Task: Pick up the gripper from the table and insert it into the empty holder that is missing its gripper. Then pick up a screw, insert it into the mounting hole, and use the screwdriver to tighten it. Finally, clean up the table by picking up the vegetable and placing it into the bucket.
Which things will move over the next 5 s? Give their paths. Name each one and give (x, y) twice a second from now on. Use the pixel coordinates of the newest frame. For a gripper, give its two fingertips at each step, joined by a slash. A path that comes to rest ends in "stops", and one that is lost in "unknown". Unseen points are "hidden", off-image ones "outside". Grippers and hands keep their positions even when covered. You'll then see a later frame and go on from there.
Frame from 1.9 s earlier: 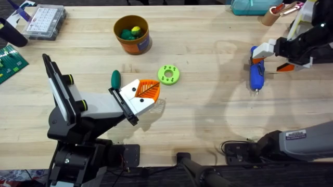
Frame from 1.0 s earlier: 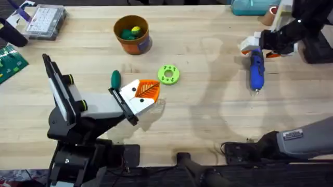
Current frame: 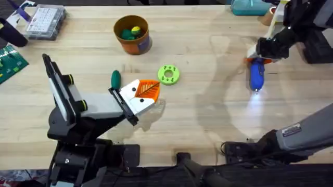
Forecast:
blue electric screwdriver: (257, 69) (256, 70) (268, 52) (275, 29) (287, 18) (277, 5) (246, 3) (206, 3) (160, 9) (132, 20) (123, 27)
robot's right gripper: (251, 61)/(257, 62) (255, 61)/(255, 61) (266, 45)/(266, 45) (276, 8)/(276, 8) outside outside outside outside outside outside outside

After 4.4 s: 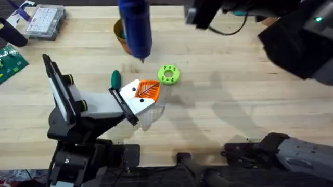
blue electric screwdriver: (134, 18) (125, 25) (115, 33) (107, 39) (105, 40) stops
robot's right gripper: outside outside (79, 12)/(79, 12) (81, 22)/(81, 22) (80, 30)/(80, 30) (78, 34)/(78, 34) (80, 40)/(80, 40) (78, 37)/(78, 37) (78, 35)/(78, 35) (79, 35)/(79, 35) (82, 33)/(82, 33)

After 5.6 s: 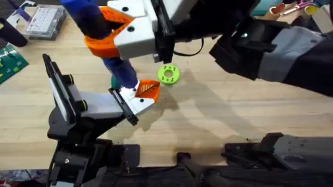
blue electric screwdriver: (105, 42) (105, 42) (105, 42) (105, 43) (106, 43) (109, 48) (110, 50) (111, 50) (112, 48) stops
robot's right gripper: (83, 35)/(83, 35) (84, 37)/(84, 37) (85, 38)/(85, 38) (85, 38)/(85, 38) (87, 40)/(87, 40) (91, 44)/(91, 44) (95, 50)/(95, 50) (97, 49)/(97, 49) (99, 47)/(99, 47) stops

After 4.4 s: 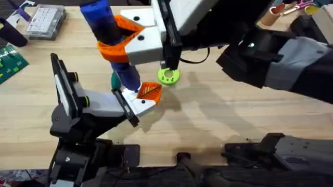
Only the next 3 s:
blue electric screwdriver: (112, 46) (113, 46) (113, 46) (116, 45) (131, 42) (110, 35) (94, 30)

